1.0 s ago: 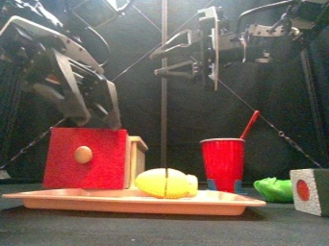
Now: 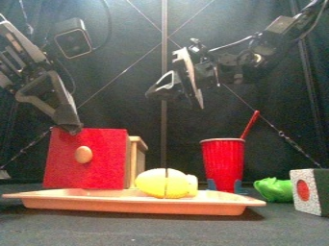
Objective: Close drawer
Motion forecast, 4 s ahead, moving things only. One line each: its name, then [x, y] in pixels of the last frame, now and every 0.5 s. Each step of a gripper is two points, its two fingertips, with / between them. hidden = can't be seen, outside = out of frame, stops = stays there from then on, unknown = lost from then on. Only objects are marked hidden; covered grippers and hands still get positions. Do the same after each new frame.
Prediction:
red drawer with wooden knob: [88, 159] [88, 159] [88, 159] [89, 159] [91, 160] [95, 162] [101, 164] [103, 165] [106, 165]
robot's left gripper: [84, 127]/[73, 117] [80, 135]/[72, 126] [86, 140]/[81, 132] [88, 144]/[84, 136] [92, 147]/[90, 140] [100, 150]/[100, 144] [108, 148]/[111, 143] [111, 146]/[115, 142] [121, 142]/[124, 138]
robot's right gripper: [151, 88]/[153, 92] [134, 113]/[135, 114] [136, 125]/[137, 126] [138, 137]/[139, 138] [138, 143]/[139, 144] [137, 143]/[138, 144] [135, 141]/[136, 142] [130, 142]/[131, 143] [127, 142]/[127, 142]

